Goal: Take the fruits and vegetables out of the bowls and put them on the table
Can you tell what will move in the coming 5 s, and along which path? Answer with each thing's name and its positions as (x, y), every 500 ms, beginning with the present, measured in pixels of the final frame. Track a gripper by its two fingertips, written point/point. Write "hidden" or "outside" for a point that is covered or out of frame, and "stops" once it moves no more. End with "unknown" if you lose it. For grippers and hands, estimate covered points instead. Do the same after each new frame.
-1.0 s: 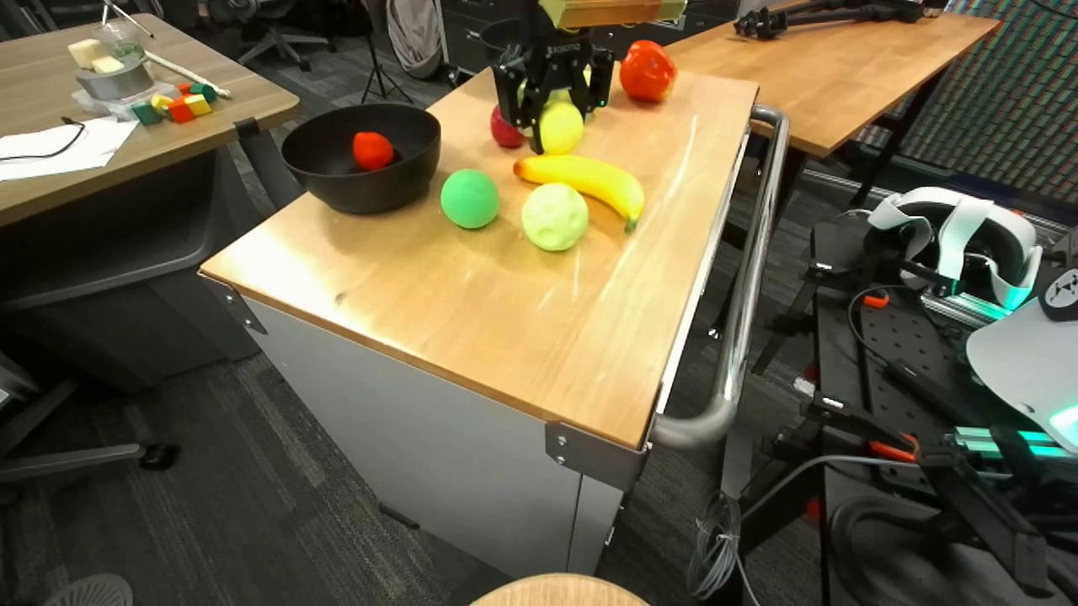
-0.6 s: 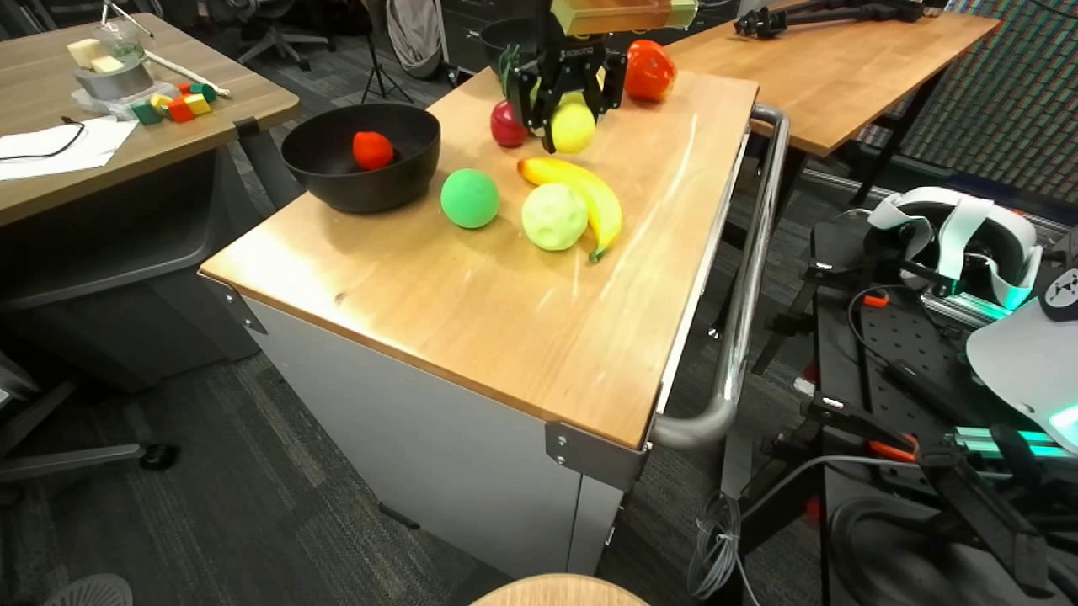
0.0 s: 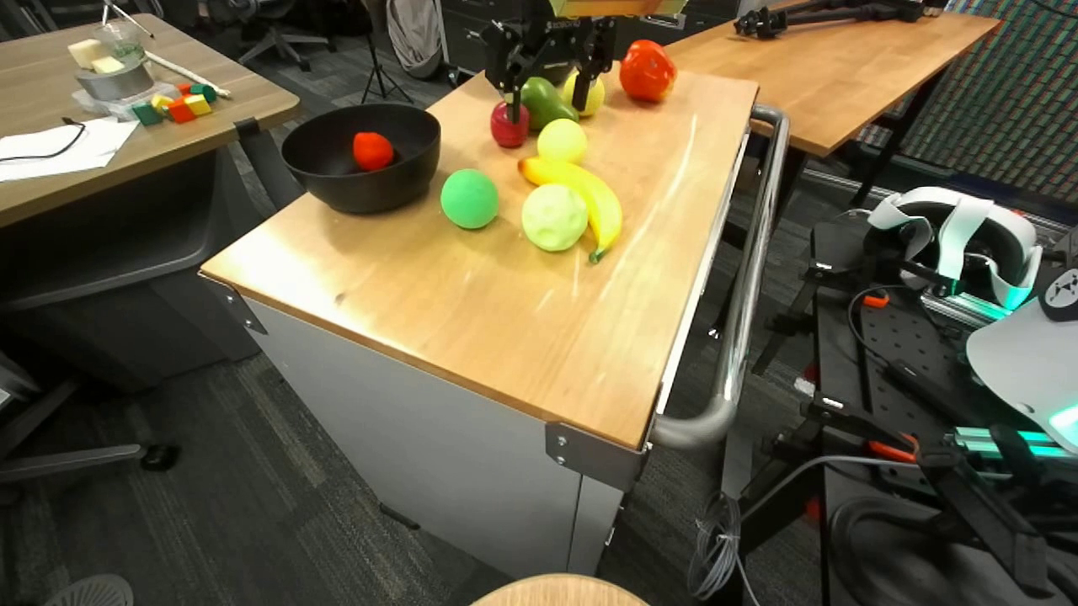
red strawberry: (372, 151) (372, 151) (372, 151) (372, 151) (372, 151) hidden hidden hidden hidden (590, 72) (605, 98)
black bowl: (362, 158) (362, 158) (362, 158) (362, 158) (362, 158) (367, 152) (374, 146) (380, 149) (386, 152) stops
gripper: (576, 111)/(516, 124) (503, 23)/(430, 6) (416, 49)/(331, 25) (418, 75)/(337, 56) (412, 108)/(338, 104) (408, 148)/(352, 152) (399, 159)/(362, 162) (414, 100)/(378, 108) (527, 64)/(492, 69) (626, 93)/(593, 96) (659, 123)/(626, 131)

